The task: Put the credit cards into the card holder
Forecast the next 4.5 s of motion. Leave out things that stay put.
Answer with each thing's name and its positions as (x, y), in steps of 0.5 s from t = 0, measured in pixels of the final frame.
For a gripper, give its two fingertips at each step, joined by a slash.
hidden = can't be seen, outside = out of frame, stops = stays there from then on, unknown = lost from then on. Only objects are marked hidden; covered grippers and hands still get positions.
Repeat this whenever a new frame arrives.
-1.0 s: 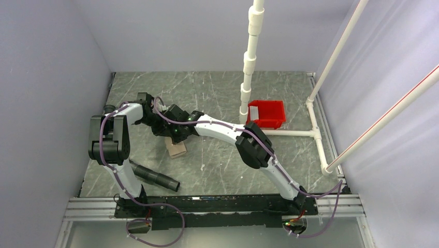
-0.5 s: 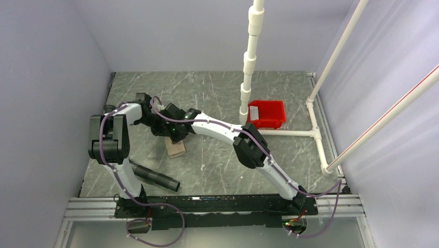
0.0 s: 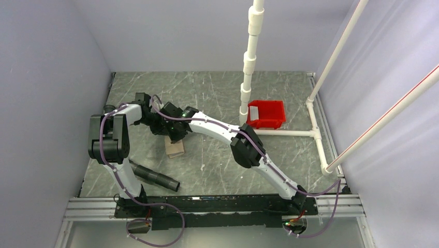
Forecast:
tan card holder: (174, 146) (174, 146) (174, 146) (174, 146) (174, 146) (174, 145) (177, 143) (178, 142) (163, 145) (156, 147)
robot's left gripper: (173, 134)/(173, 134) (163, 134)/(166, 132) (170, 141)/(170, 141) (172, 142)/(172, 142) (172, 143)/(172, 143) (172, 145)/(172, 145) (158, 131)/(164, 127) (147, 132)/(162, 123) (130, 110)/(147, 101) (127, 91)/(146, 83)
robot's right gripper: (177, 145)/(177, 144) (177, 145)/(177, 145) (175, 144)/(175, 144) (175, 144)/(175, 144) (175, 144)/(175, 144) (174, 143)/(174, 143) (173, 141)/(181, 137) (176, 141)/(192, 137) (146, 136)/(155, 135) (167, 130)/(184, 123)

